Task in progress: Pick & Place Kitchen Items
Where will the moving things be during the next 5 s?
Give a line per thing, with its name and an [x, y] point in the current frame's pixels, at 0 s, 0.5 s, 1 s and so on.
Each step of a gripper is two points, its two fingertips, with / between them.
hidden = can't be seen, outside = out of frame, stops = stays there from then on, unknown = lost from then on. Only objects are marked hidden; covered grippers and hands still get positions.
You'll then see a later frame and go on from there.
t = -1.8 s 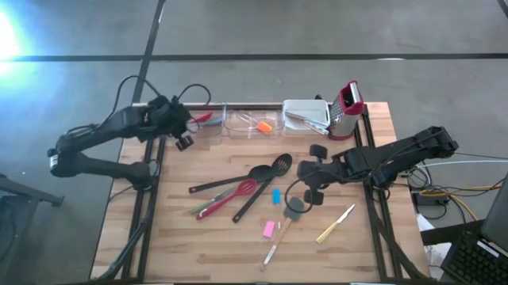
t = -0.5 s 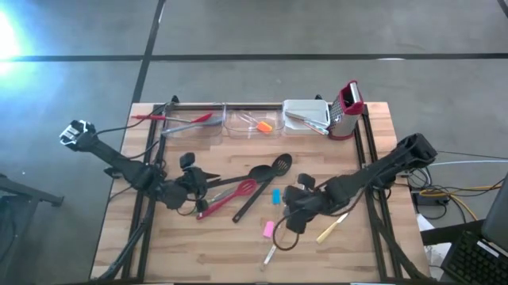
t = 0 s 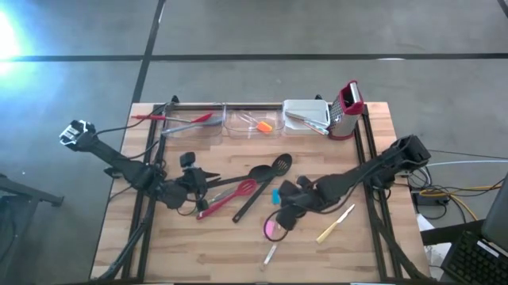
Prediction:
blue silicone brush: [277, 209] [277, 209] [277, 209] [277, 209] [277, 209] [277, 209] [277, 209] [282, 206] [287, 203] [285, 185] [282, 181]
robot's left gripper: [219, 174]/[220, 177] [219, 174]/[220, 177] [219, 174]/[220, 177] [219, 174]/[220, 177] [219, 174]/[220, 177] [219, 174]/[220, 177] [219, 174]/[220, 177] [219, 174]/[220, 177] [219, 174]/[220, 177] [219, 174]/[220, 177] [232, 177]/[233, 179]
robot's right gripper: [281, 206]/[283, 203] [275, 207]/[281, 200] [272, 215]/[279, 209] [274, 208]/[280, 202] [271, 198]/[279, 191] [271, 201]/[281, 194] [274, 200]/[283, 195] [279, 198]/[282, 196] [277, 196]/[277, 196] [277, 182]/[277, 182] [267, 170]/[267, 169]

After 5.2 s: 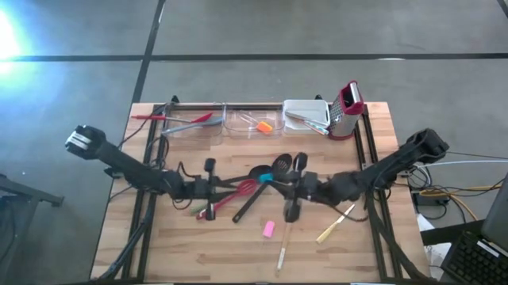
blue silicone brush: [281, 183] [284, 180] [284, 180] [285, 180] [286, 180] [287, 180] [274, 162] [261, 144] [259, 123] stops
robot's left gripper: [239, 187]/[239, 190] [264, 180]/[265, 191] [274, 179]/[275, 191] [269, 175]/[270, 187] [275, 175]/[275, 187] [282, 177]/[282, 183] [276, 179]/[276, 180] [250, 142]/[250, 142] [242, 113]/[242, 113] [246, 115]/[246, 116] [247, 109]/[245, 114]
robot's right gripper: [266, 179]/[266, 178] [269, 176]/[269, 175] [269, 176]/[269, 176] [273, 177]/[273, 177] [272, 178]/[272, 177] [272, 176]/[272, 176] [275, 178]/[275, 174] [287, 187]/[287, 182] [279, 185]/[280, 182] stops

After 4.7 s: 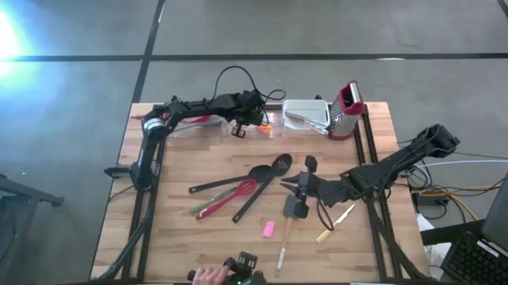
robot's left gripper: [247, 115]/[246, 116] [245, 104]/[244, 110] [238, 77]/[240, 84] [217, 111]/[218, 120] [211, 192]/[210, 198] [199, 206]/[199, 212] [197, 206]/[198, 214] [196, 206]/[197, 214] [196, 205]/[197, 213] [194, 203]/[196, 209] [195, 204]/[195, 205]

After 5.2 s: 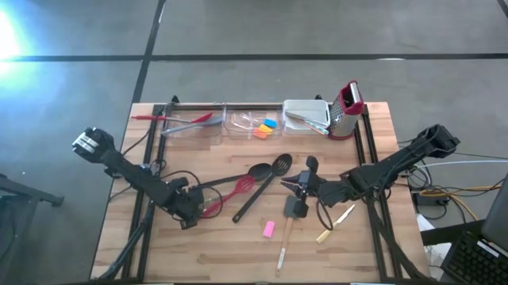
green-handled knife: [213, 201] [211, 201] [216, 177] [233, 178] [250, 179] [263, 179] [275, 179] [286, 175] [298, 152] [306, 124] [308, 122]
robot's left gripper: [192, 207]/[192, 208] [179, 194]/[179, 195] [205, 179]/[205, 180] [242, 190]/[242, 191] [257, 180]/[257, 182] [273, 182]/[273, 184] [283, 183]/[283, 184] [284, 182]/[284, 183] [266, 166]/[265, 177] [243, 148]/[244, 160] [240, 149]/[241, 160]
robot's right gripper: [281, 183]/[281, 181] [281, 183]/[282, 181] [289, 196]/[289, 194] [287, 198]/[287, 196] [282, 187]/[283, 183] [280, 185]/[282, 176] [280, 184]/[281, 176] [280, 182]/[280, 181] [292, 154]/[293, 153] [309, 123]/[310, 122] [323, 122]/[324, 122]

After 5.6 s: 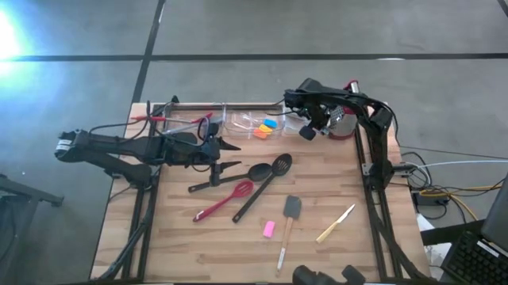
solid black spoon: [232, 179] [232, 179] [232, 179] [232, 179] [232, 180] [232, 181] [232, 183] [232, 184] [231, 183] [226, 173] [214, 151]
robot's left gripper: [240, 148]/[240, 159] [239, 148]/[240, 160] [236, 152]/[236, 163] [222, 163]/[222, 173] [222, 167]/[222, 176] [225, 176]/[225, 185] [224, 177]/[225, 186] [222, 179]/[223, 188] [220, 180]/[221, 189] [217, 181]/[218, 188] [211, 170]/[211, 174]
robot's right gripper: [323, 129]/[324, 129] [319, 129]/[320, 127] [317, 127]/[320, 123] [315, 118]/[317, 116] [317, 126]/[319, 124] [318, 131]/[319, 129] stops

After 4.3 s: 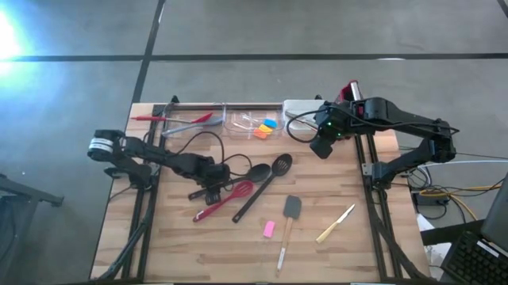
solid black spoon: [231, 182] [219, 160] [207, 137] [189, 120] [175, 119] [179, 123] stops
robot's left gripper: [218, 181]/[219, 190] [217, 180]/[217, 184] [194, 147]/[194, 151] [170, 117]/[170, 122] [157, 118]/[158, 122] [165, 122]/[166, 126] [164, 116]/[165, 127] [176, 109]/[181, 120] [212, 132]/[216, 144] [225, 177]/[224, 190] [227, 186]/[228, 198]
robot's right gripper: [319, 134]/[320, 132] [318, 134]/[320, 132] [318, 134]/[320, 132] [318, 134]/[320, 132] [318, 133]/[320, 131] [318, 133]/[320, 131] [319, 135]/[320, 133] [315, 135]/[317, 133] [305, 156]/[306, 154] [301, 195]/[301, 193] [292, 215]/[291, 212]

